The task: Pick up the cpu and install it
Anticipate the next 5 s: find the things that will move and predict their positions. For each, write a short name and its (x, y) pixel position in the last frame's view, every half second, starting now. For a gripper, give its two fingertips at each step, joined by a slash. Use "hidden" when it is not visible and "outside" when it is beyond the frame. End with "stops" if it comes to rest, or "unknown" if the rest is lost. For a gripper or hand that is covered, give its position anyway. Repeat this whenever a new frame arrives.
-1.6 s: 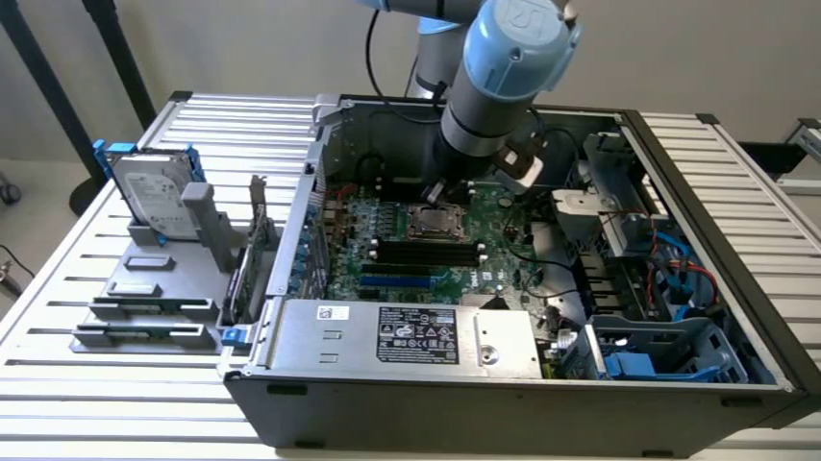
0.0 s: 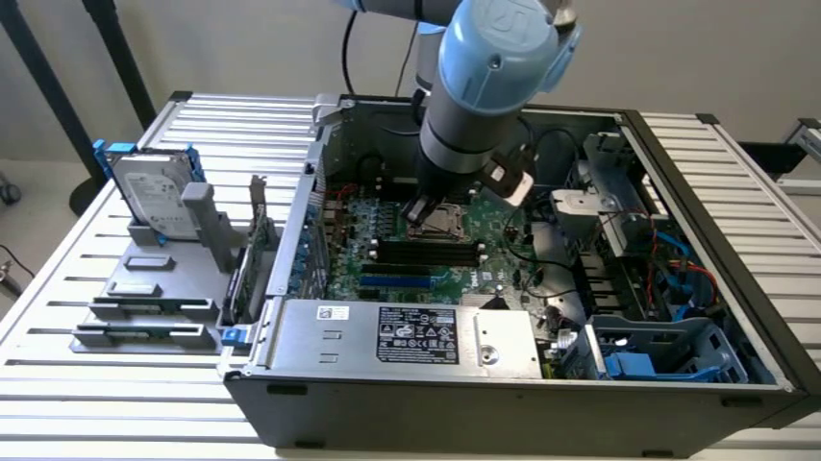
gripper: (428, 212)/(429, 212) (427, 215)/(427, 214) (425, 215)/(425, 215) (420, 219)/(421, 219) (416, 223)/(416, 222) (415, 225)/(415, 225) (413, 224)/(413, 223) (409, 226)/(410, 226) (406, 229)/(406, 229) stops

